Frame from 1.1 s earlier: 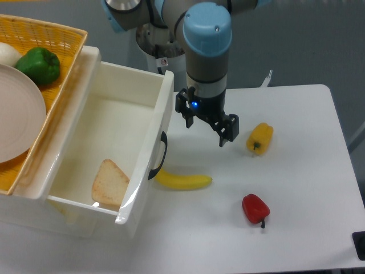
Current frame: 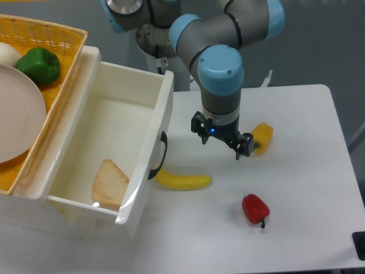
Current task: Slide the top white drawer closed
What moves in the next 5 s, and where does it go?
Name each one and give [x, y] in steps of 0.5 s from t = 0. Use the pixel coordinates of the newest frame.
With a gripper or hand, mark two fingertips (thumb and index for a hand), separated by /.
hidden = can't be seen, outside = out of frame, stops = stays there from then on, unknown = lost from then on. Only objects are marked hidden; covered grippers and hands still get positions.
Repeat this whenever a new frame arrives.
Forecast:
white drawer with black handle: [112, 145] [112, 145] [112, 145] [112, 145] [112, 145] [112, 145] [111, 145] [107, 144] [100, 142] [91, 140] [81, 137]
triangular slice of bread: [110, 184] [110, 184] [110, 184] [110, 184] [110, 184] [110, 184] [109, 184] [105, 183] [98, 181] [89, 179] [78, 177]
gripper: [237, 156]/[207, 142] [236, 158]/[205, 145] [227, 163]/[196, 152] [222, 174]/[191, 165] [216, 177]/[186, 169] [205, 179]/[176, 170] [200, 180]/[170, 170] [196, 180]/[167, 170] [191, 179]/[161, 168] [180, 179]/[150, 167] [171, 178]/[141, 164]

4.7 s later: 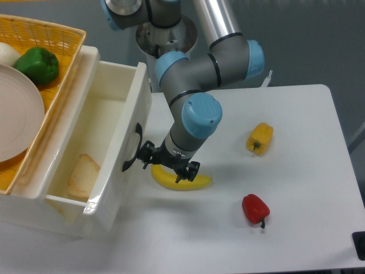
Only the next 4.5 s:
white drawer with black handle: [87, 139] [77, 136] [67, 134] [58, 131] [54, 130] stops
triangular slice of bread: [85, 178] [73, 175] [63, 172] hidden hidden hidden hidden hidden hidden hidden
human hand: outside outside outside outside outside outside outside outside [91, 204]/[92, 181] [94, 175]/[89, 152]
gripper: [176, 179]/[146, 166] [165, 177]/[135, 163] [154, 176]/[125, 161] [145, 174]/[116, 158] [139, 174]/[110, 157] [139, 174]/[110, 157] [147, 176]/[118, 160] [201, 173]/[172, 155] [248, 162]/[220, 144] [273, 153]/[247, 132]

